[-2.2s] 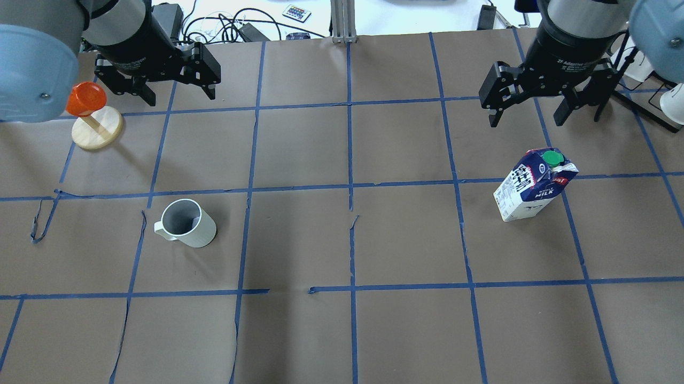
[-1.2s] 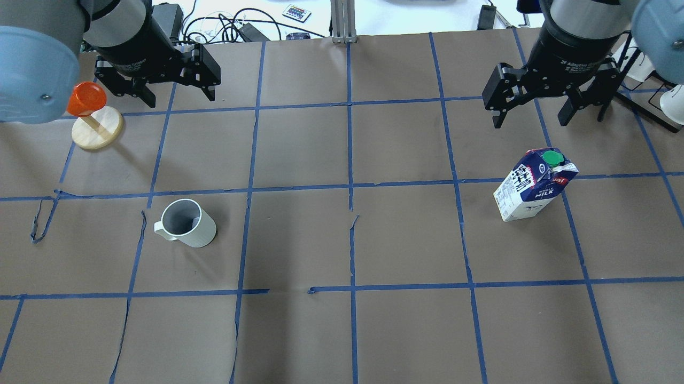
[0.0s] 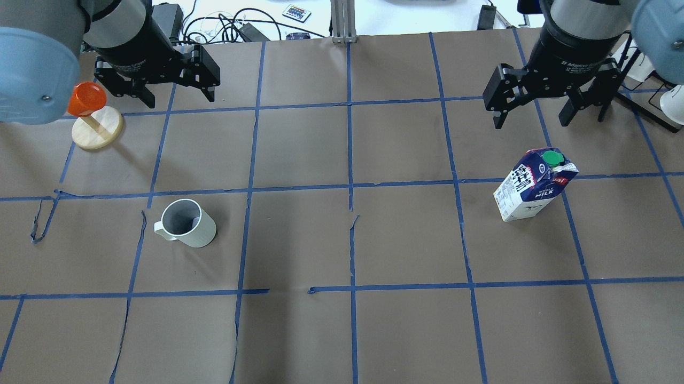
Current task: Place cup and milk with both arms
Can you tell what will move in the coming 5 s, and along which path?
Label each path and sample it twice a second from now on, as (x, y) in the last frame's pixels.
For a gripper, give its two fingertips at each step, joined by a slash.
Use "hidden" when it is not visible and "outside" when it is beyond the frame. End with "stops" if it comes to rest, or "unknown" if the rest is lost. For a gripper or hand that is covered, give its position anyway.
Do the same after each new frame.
white mug: (187, 223) (187, 223) (187, 223) (187, 223) (187, 223) (187, 223) (187, 223) (194, 217) (222, 204) (250, 192) (290, 196)
robot's left gripper: (156, 103)/(210, 97) (157, 105)/(211, 98) (161, 116)/(214, 110) (167, 128)/(219, 122) (186, 167)/(231, 161) (188, 201)/(229, 197) (190, 213)/(229, 209) (208, 210)/(214, 210) (217, 189)/(219, 189) (258, 179)/(260, 179) (314, 180)/(316, 180)
robot's right gripper: (499, 123)/(560, 121) (499, 124)/(560, 122) (497, 130)/(556, 128) (508, 135)/(564, 132) (532, 128)/(586, 124) (529, 141)/(579, 134) (533, 153)/(581, 146) (530, 158)/(576, 151) (528, 161)/(571, 155) (531, 162)/(566, 156) (539, 159)/(558, 155)

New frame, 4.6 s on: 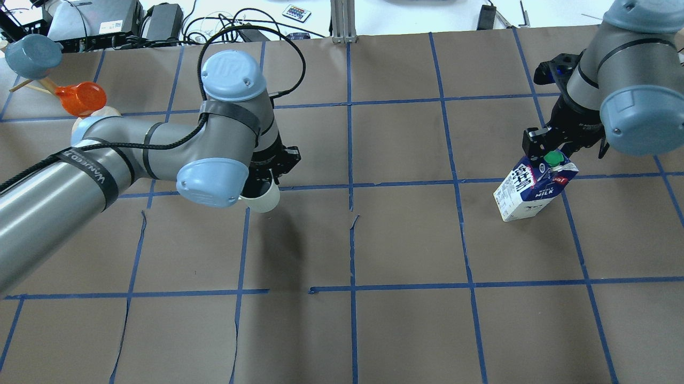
white mug: (256, 189) (298, 200) (332, 216) (353, 225) stops
blue and white milk carton: (533, 185) (539, 175) (546, 162) (540, 155) (516, 158) (488, 166) (455, 180) (422, 194) (404, 203) stops
robot's left gripper: (271, 180)/(273, 179) (327, 185)/(329, 184) (365, 212)/(367, 211) (365, 213)/(380, 207) (316, 169)/(359, 157) (231, 131)/(280, 125) (180, 119)/(232, 110) (153, 116)/(206, 105) (149, 115)/(202, 106) stops
robot's right gripper: (533, 162)/(563, 157) (540, 156)/(558, 153) (551, 134)/(571, 131) (555, 127)/(575, 124) (541, 128)/(561, 126) (477, 136)/(497, 136) (427, 156)/(446, 156) (403, 171)/(423, 171) (397, 178)/(416, 177) (392, 181)/(411, 179) (386, 179)/(417, 177)

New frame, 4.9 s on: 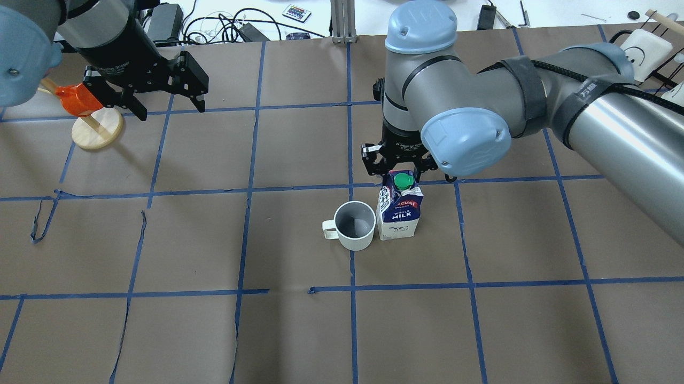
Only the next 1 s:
robot's right gripper: (388, 180)/(415, 178) (389, 158)/(436, 156) (436, 124)/(489, 126)

